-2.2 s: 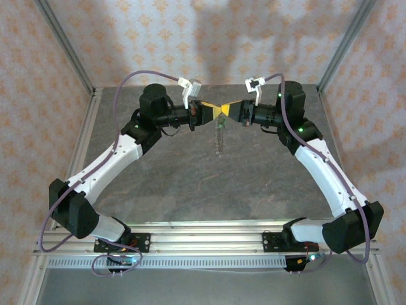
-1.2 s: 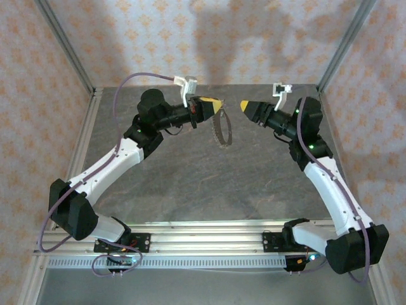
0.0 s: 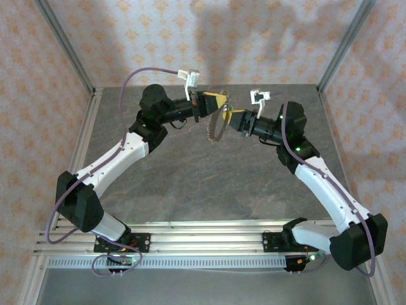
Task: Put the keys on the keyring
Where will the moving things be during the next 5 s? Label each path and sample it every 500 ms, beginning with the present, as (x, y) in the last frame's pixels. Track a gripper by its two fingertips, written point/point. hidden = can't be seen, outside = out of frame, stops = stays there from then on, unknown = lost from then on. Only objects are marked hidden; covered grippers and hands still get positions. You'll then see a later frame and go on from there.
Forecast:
large metal keyring plate: (218, 121) (228, 120) (229, 124) (229, 127) (229, 139) (219, 132) (221, 133) (223, 136) (224, 139) (219, 139) (218, 139)
key with green tag: (228, 109) (237, 109) (237, 110) (238, 110) (238, 119) (235, 118) (232, 112) stops
robot's left gripper: (225, 97)/(225, 97) (226, 100)/(226, 100) (226, 104)/(226, 104) (226, 105)/(226, 105) (223, 101)/(223, 101) (216, 101)/(219, 104) (207, 114)/(214, 120) (207, 114)/(214, 121) (217, 115)/(222, 120) (221, 113)/(225, 119) (223, 114)/(225, 117)
robot's right gripper: (225, 114)/(225, 114) (234, 115)/(234, 115) (236, 114)/(236, 114) (237, 115)/(237, 115) (235, 125)/(235, 125) (233, 123)/(233, 123) (231, 118)/(231, 118) (229, 121)/(229, 121) stops

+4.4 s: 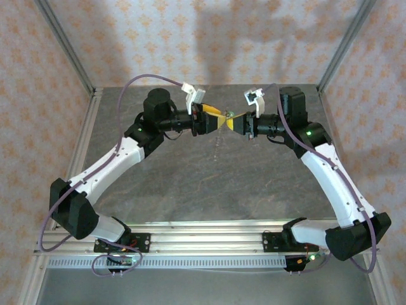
large metal keyring plate: (219, 139) (218, 139) (219, 139) (227, 138) (223, 137) (224, 132) (220, 126) (216, 120) (218, 116) (221, 113) (219, 112)
key with green tag: (230, 115) (231, 115) (232, 114) (232, 114) (232, 114) (232, 114) (227, 112) (222, 110) (224, 104) (227, 97) (227, 98)
robot's left gripper: (220, 112)/(224, 118) (223, 114)/(225, 118) (227, 116)/(228, 120) (225, 117)/(227, 122) (226, 116)/(226, 116) (224, 107)/(224, 107) (222, 103)/(222, 103) (220, 96)/(220, 96) (221, 88)/(221, 88) (222, 84)/(222, 84) (223, 84)/(223, 84)
robot's right gripper: (228, 122)/(228, 122) (229, 122)/(229, 122) (230, 121)/(230, 121) (230, 120)/(230, 120) (231, 120)/(231, 120) (232, 120)/(232, 120) (220, 123)/(220, 123) (232, 125)/(238, 123) (247, 96)/(251, 96) (237, 79)/(239, 80) (229, 82)/(230, 82)

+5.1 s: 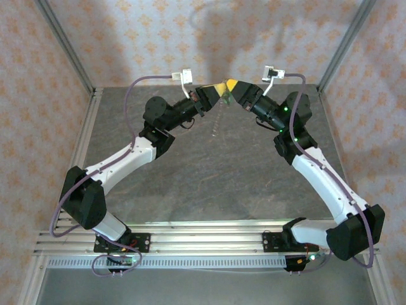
large metal keyring plate: (219, 112) (224, 111) (222, 116) (238, 116) (233, 119) (221, 121) (224, 121) (229, 117) stops
key with green tag: (227, 98) (226, 99) (230, 102) (233, 106) (231, 108) (227, 107) (229, 109) (231, 107) (232, 108) (235, 107) (236, 106)
robot's left gripper: (224, 85)/(224, 85) (224, 85)/(224, 85) (218, 86)/(223, 89) (218, 90)/(221, 94) (223, 90)/(226, 94) (227, 92)/(229, 94) (228, 92)/(229, 93) (230, 93)/(230, 93) (233, 93)/(233, 93) stops
robot's right gripper: (228, 82)/(230, 82) (227, 84)/(227, 84) (231, 85)/(231, 85) (234, 90)/(234, 90) (232, 93)/(232, 93) (232, 93)/(232, 93) (232, 91)/(232, 91) (234, 90)/(236, 90) (246, 100)/(251, 98) (238, 112)/(243, 109) (232, 113)/(233, 112)

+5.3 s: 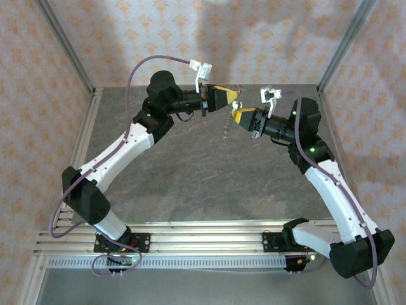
large metal keyring plate: (230, 117) (234, 120) (237, 122) (237, 123) (237, 123) (230, 122) (220, 119) (205, 118) (196, 128) (197, 138) (198, 144)
key with green tag: (236, 106) (243, 101) (246, 98) (245, 97) (244, 97) (237, 102) (225, 108) (213, 112) hidden hidden (186, 164)
robot's left gripper: (236, 93)/(236, 93) (236, 97)/(236, 97) (236, 98)/(236, 98) (236, 98)/(236, 98) (237, 100)/(237, 100) (222, 96)/(231, 102) (195, 91)/(210, 95) (194, 96)/(210, 98) (194, 99)/(209, 101) (188, 101)/(202, 103) (170, 108)/(188, 109)
robot's right gripper: (235, 113)/(235, 113) (247, 109)/(247, 109) (241, 105)/(241, 105) (248, 106)/(248, 106) (243, 104)/(243, 104) (242, 106)/(242, 106) (224, 110)/(224, 110) (206, 119)/(206, 119) (193, 138)/(193, 138) (187, 160)/(188, 160) (205, 153)/(221, 155)

